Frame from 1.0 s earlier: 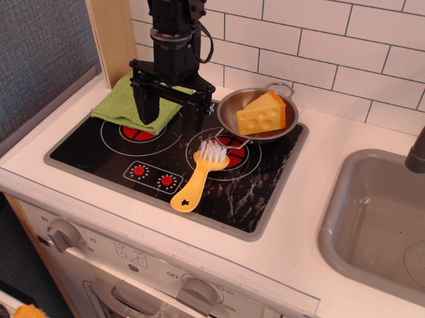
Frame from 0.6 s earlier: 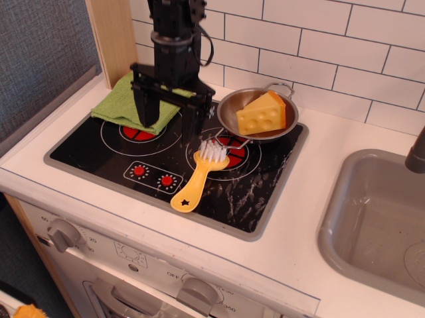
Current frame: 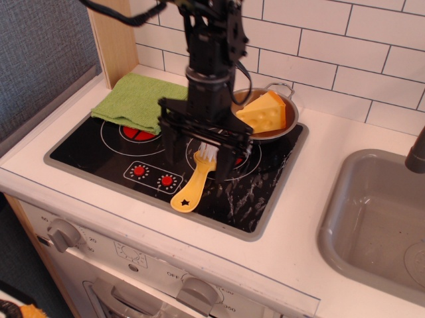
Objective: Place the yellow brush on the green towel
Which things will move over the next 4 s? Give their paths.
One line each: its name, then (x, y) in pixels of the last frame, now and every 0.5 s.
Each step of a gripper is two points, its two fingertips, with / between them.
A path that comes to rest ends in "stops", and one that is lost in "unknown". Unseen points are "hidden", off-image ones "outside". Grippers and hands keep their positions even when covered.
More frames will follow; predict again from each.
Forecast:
yellow brush: (201, 176) (201, 176) (202, 176) (204, 177) (190, 145) (138, 89) (135, 89) (138, 94) (139, 94)
black robot gripper: (173, 164)/(220, 181) (178, 172)/(227, 188) (188, 184)/(219, 195) (190, 187)/(214, 195) (176, 157)/(200, 166) (126, 105)/(148, 111) (124, 103)/(143, 108) (124, 96)/(150, 102) (118, 100)/(158, 112)

